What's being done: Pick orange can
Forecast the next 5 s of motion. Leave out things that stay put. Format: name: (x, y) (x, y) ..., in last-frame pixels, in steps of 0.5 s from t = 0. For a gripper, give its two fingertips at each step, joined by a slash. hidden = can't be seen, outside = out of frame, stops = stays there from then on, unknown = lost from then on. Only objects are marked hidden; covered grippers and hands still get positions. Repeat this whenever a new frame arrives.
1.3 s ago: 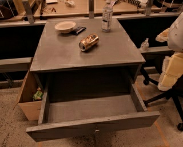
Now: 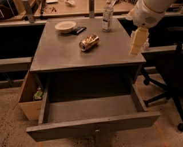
robot gripper: (126, 18)/(132, 55) (118, 16)/(129, 50) (111, 18)/(128, 49) (105, 22)/(125, 49) (96, 26)/(118, 49) (91, 31)/(112, 51) (87, 36)/(107, 53) (84, 40)/(103, 54) (84, 40)/(103, 54) (86, 40)/(102, 53) (86, 40)/(99, 52)

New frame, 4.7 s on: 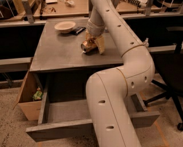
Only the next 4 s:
orange can: (91, 44) (90, 44) (90, 44) (97, 25) (104, 5) hidden hidden (123, 3) (124, 10)
robot gripper: (86, 40)/(102, 53) (86, 40)/(98, 51) (85, 40)/(95, 50) (92, 24)/(101, 34) (99, 7)/(106, 18) outside (114, 0)/(118, 3) (116, 3)/(119, 11) (117, 10)/(118, 20)

